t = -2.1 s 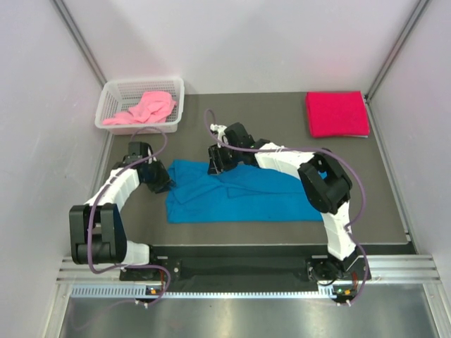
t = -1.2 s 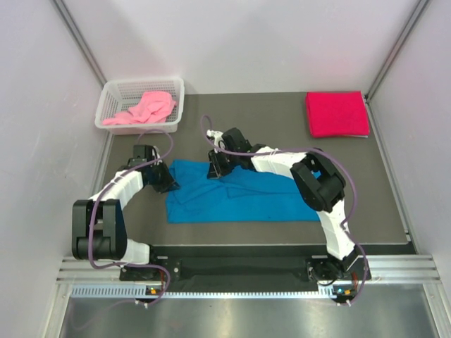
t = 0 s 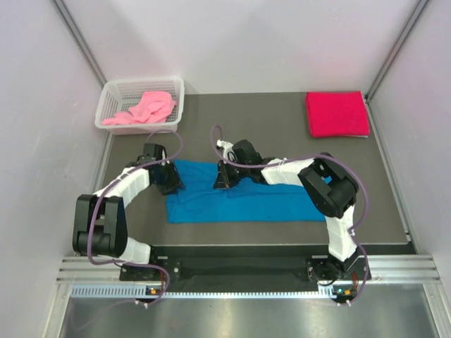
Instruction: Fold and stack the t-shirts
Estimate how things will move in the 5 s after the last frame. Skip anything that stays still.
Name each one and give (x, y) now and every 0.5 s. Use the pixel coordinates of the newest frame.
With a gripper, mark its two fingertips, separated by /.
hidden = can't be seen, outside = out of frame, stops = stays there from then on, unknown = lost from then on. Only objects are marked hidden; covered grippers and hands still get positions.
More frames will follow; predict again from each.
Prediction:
robot's left gripper: (178, 192)/(185, 188) (175, 192)/(183, 188) (182, 189)/(182, 189) (183, 187)/(183, 187) (189, 192)/(189, 192) (193, 195)/(193, 195) (201, 201)/(201, 201) (204, 207)/(204, 207) (176, 171)/(183, 167) (174, 171)/(180, 167) (173, 173)/(174, 172)
robot's right gripper: (213, 187)/(214, 187) (215, 189)/(215, 189) (215, 190)/(215, 190) (216, 190)/(216, 190) (216, 191)/(216, 191) (219, 192)/(219, 192) (221, 196)/(221, 196) (223, 197)/(223, 197) (221, 198)/(221, 198) stops

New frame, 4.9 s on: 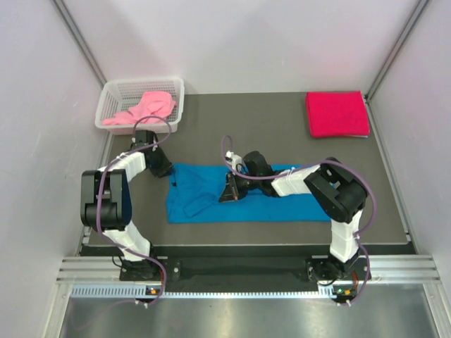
robot's left gripper: (172, 173)/(175, 171) (174, 173)/(174, 173) (169, 165)/(174, 161) (175, 171)/(178, 168) (175, 171)/(177, 169) (175, 175)/(175, 175) (172, 175)/(173, 174) (173, 177)/(177, 175) (184, 201)/(191, 198) (182, 209)/(191, 205) (184, 213)/(190, 210)

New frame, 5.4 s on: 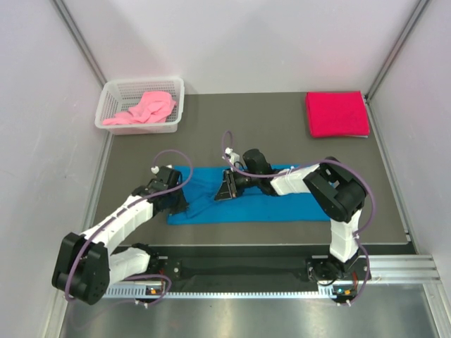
robot's left gripper: (188, 209)/(188, 209) (186, 198)/(186, 198) (184, 205)/(184, 205) (183, 203)/(183, 203) (185, 192)/(185, 192) (184, 189)/(185, 189) (184, 188)/(185, 188) (178, 186)/(183, 185) (176, 169)/(180, 168) (169, 173)/(172, 172) (165, 171)/(169, 170)
robot's right gripper: (214, 199)/(215, 198) (216, 200)/(216, 200) (219, 205)/(219, 205) (219, 202)/(219, 202) (221, 201)/(221, 201) (218, 194)/(219, 193) (219, 190)/(219, 190) (219, 188)/(221, 187) (228, 187)/(231, 187) (235, 193)/(238, 192) (239, 190)/(242, 190)

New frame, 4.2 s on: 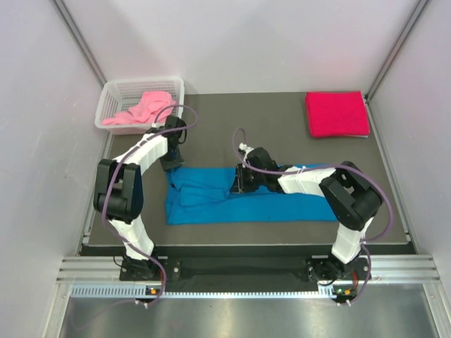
robot's left gripper: (171, 171)/(175, 170) (168, 172)/(171, 171) (162, 165)/(166, 164) (167, 157)/(167, 157) (167, 172)/(167, 172) (165, 172)/(165, 172) (170, 156)/(172, 155) (169, 170)/(174, 168) stops
robot's right gripper: (231, 190)/(233, 190) (236, 191)/(239, 191) (241, 190)/(244, 189) (246, 187)/(249, 186) (265, 188)/(267, 187) (282, 190)/(283, 191) (303, 177)/(304, 177) (320, 169)/(326, 171) (327, 176)/(332, 178) (334, 179)/(334, 179) (336, 180)/(338, 181)

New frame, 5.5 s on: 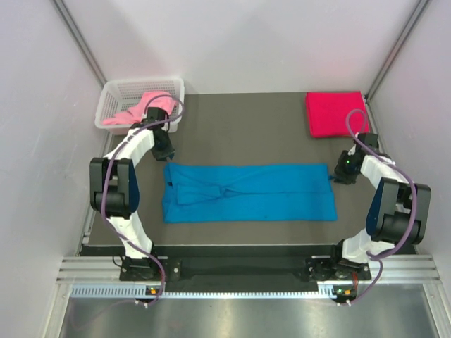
robot's left gripper: (167, 160)/(171, 159) (173, 164)/(176, 163) (173, 166)/(176, 165) (173, 166)/(176, 165) (173, 166)/(176, 165) (173, 166)/(176, 165) (173, 166)/(176, 165) (176, 158)/(180, 157) (172, 163)/(173, 163) (171, 168)/(171, 168) (167, 162)/(171, 161)
robot's right gripper: (331, 179)/(335, 181) (329, 186)/(333, 188) (334, 190)/(334, 190) (335, 189)/(337, 190) (328, 186)/(331, 187) (329, 186)/(329, 186) (334, 188)/(334, 188) (335, 185)/(340, 187) (331, 172)/(337, 174) (330, 170)/(336, 172) (326, 167)/(332, 169)

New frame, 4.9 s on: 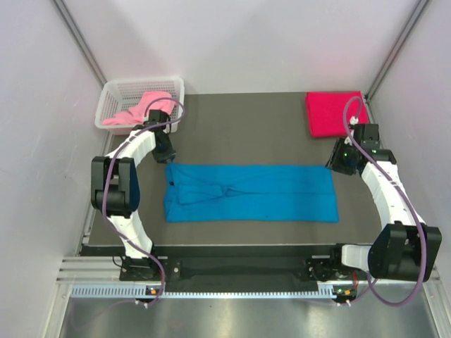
blue t-shirt: (250, 193) (250, 193) (250, 192) (251, 189) (253, 185) (256, 181) (257, 180) stops
robot's left gripper: (167, 162)/(171, 161) (171, 165)/(171, 165) (173, 161)/(173, 161) (182, 149)/(182, 149) (194, 139)/(194, 139) (206, 128)/(207, 128) (214, 115)/(217, 114) (206, 120)/(210, 119) (204, 152)/(204, 152) (202, 147)/(202, 147) (205, 138)/(205, 138)
robot's right gripper: (327, 167)/(334, 169) (324, 166)/(330, 168) (318, 163)/(324, 165) (303, 165)/(310, 166) (295, 164)/(302, 165) (288, 161)/(295, 162) (283, 160)/(290, 161) (290, 163)/(298, 164) (292, 169)/(300, 170) (292, 170)/(301, 170) (290, 165)/(299, 166)

